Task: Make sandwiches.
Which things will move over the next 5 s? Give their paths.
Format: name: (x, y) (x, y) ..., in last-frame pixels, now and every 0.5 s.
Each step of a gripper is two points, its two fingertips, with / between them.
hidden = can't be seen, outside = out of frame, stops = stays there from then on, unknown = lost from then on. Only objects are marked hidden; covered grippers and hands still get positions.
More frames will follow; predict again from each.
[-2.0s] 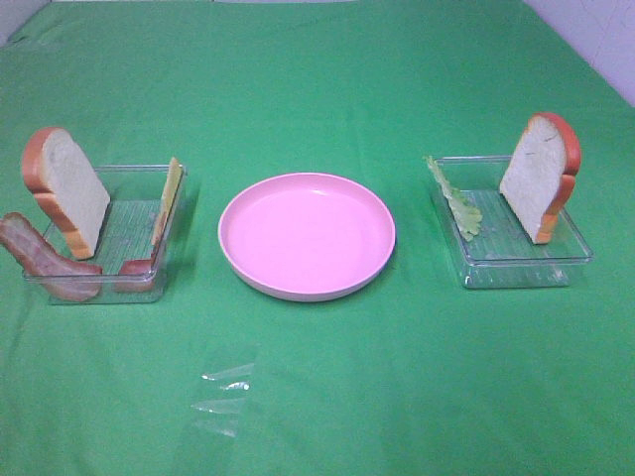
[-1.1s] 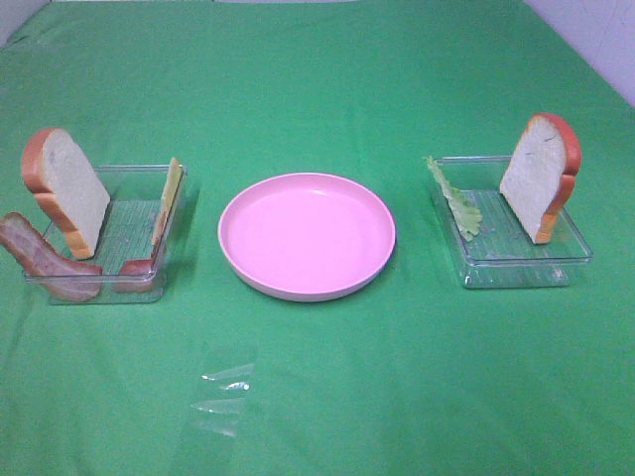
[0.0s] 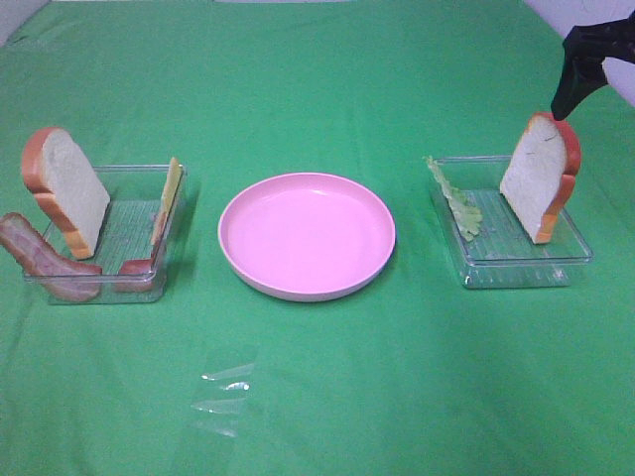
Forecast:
white bread slice: (540, 178) (540, 178) (540, 178) (540, 178) (542, 173) (482, 135) (386, 128) (295, 172) (298, 200) (306, 215) (311, 222)
right gripper: (557, 119)/(633, 127) (525, 141)/(604, 149) (523, 155)/(587, 156) (538, 166)/(577, 157) (546, 161)/(578, 151) (489, 122)/(517, 124) (393, 116)/(419, 126) (301, 162)/(326, 172) (293, 184)/(330, 200) (281, 183)/(348, 217) (318, 170)/(384, 195)

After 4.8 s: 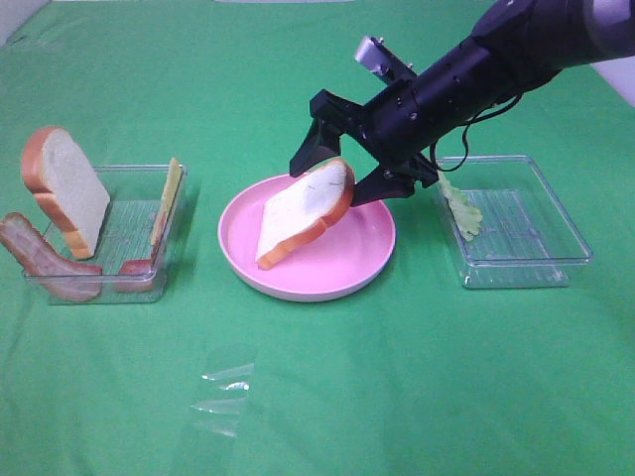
white bread slice: (305, 212) (319, 234) stops
green lettuce leaf: (454, 200) (454, 200) (454, 200) (454, 200) (454, 200) (455, 200) (458, 201) (454, 161) (450, 113) (445, 118) (401, 119)
right gripper: (293, 175)/(351, 205) (355, 164)/(430, 178) (405, 155)/(483, 147) (409, 169)/(472, 161) (414, 184)/(460, 176) (422, 195)/(452, 187) (442, 192)/(456, 187) (449, 151)/(456, 147) (450, 103)/(457, 99) (449, 107)/(455, 102) (407, 106)/(411, 99)

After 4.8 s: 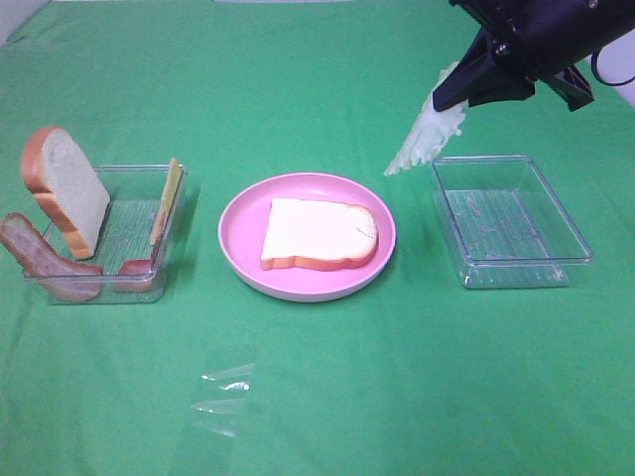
green lettuce leaf: (430, 121) (358, 115) (309, 135) (261, 157) (273, 202) (303, 221) (313, 224) (320, 227) stops
right gripper: (435, 109)/(440, 103) (366, 102)/(367, 93) (315, 121)/(316, 113) (266, 143)/(266, 134) (281, 188)/(283, 182) (320, 210)/(326, 206) (341, 187)/(378, 183) (360, 163)/(429, 158) (450, 156)/(531, 156) (508, 156)/(592, 159) outside

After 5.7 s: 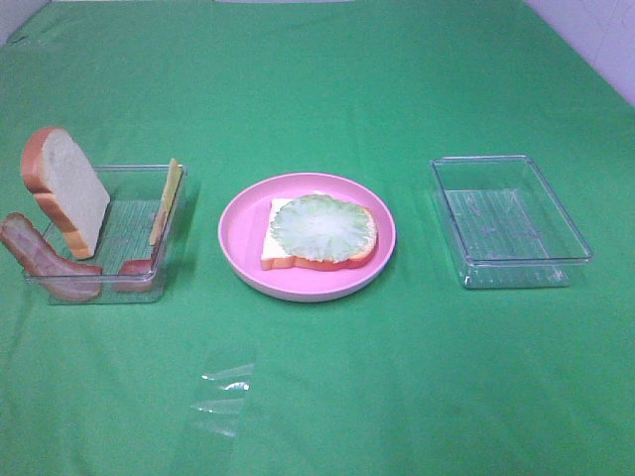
left gripper: outside outside outside outside outside outside outside (0, 226)/(21, 231) (0, 239)/(58, 244) (0, 247)/(67, 252) (4, 248)/(55, 252)

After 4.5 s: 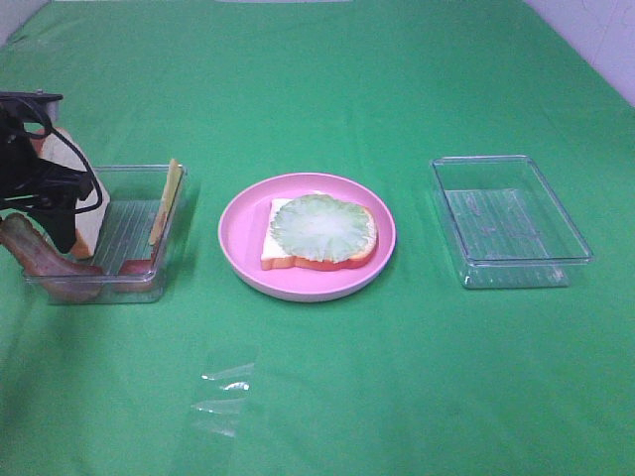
bacon strip: (48, 261) (49, 261) (52, 257) (65, 211) (135, 89) (290, 60) (384, 139) (368, 210) (342, 224) (324, 229) (318, 232)
left gripper: (0, 247)/(65, 252) (6, 248)/(53, 251) (21, 240)/(32, 242) (30, 194)/(39, 194) (108, 74)/(117, 65) (265, 36)/(273, 29) (374, 127)/(382, 120) (358, 198)/(367, 192) (321, 209)/(328, 206) (284, 204)/(302, 205) (246, 170)/(321, 189)

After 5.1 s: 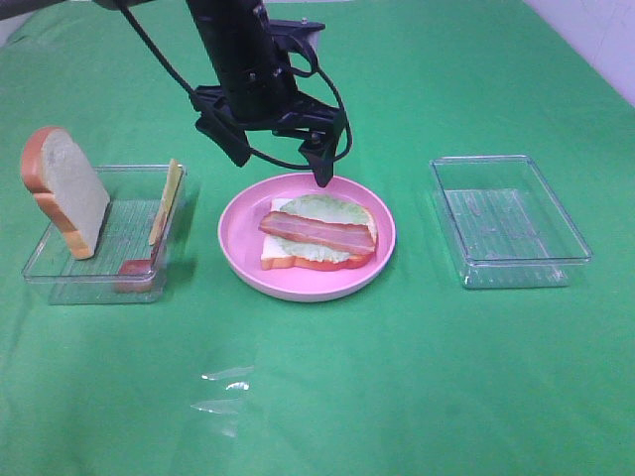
bacon strip: (145, 260) (145, 260) (145, 260) (145, 260) (145, 260) (145, 260) (145, 260) (145, 260) (156, 219) (200, 178) (304, 144)
left gripper: (241, 166)/(323, 186) (145, 144)/(242, 162) (74, 193)/(175, 205) (109, 217)/(197, 233) (123, 236)/(200, 251) (128, 240)/(185, 251) (139, 241)/(174, 249) (150, 243)/(162, 246) (154, 204)/(164, 207) (192, 164)/(201, 164) (300, 128)/(309, 120)

